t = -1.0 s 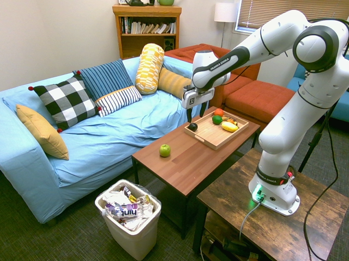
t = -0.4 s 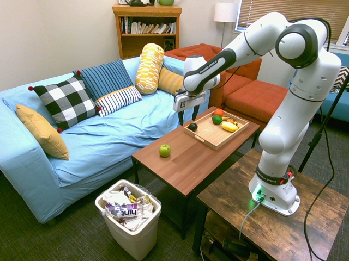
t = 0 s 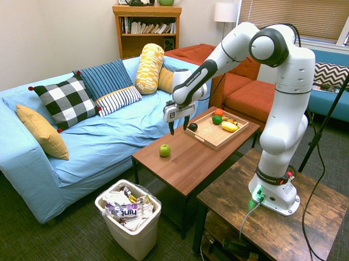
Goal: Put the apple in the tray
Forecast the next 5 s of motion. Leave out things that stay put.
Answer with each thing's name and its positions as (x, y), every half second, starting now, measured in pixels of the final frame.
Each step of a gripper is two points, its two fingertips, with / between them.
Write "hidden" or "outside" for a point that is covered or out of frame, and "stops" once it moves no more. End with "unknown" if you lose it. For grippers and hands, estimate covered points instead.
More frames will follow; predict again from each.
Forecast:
green apple: (165, 151) (165, 151) (165, 151) (165, 151) (165, 151) (164, 150) (169, 126) (195, 114) (212, 120) (215, 126) (215, 129)
robot gripper: (172, 135)/(184, 129) (165, 142)/(177, 136) (163, 146)/(174, 141) (161, 150)/(173, 145) (160, 154)/(171, 148) (161, 152)/(170, 148) (165, 129)/(175, 126) (191, 117)/(201, 115) (208, 122)/(218, 121) (211, 127)/(220, 127) (211, 130)/(221, 129)

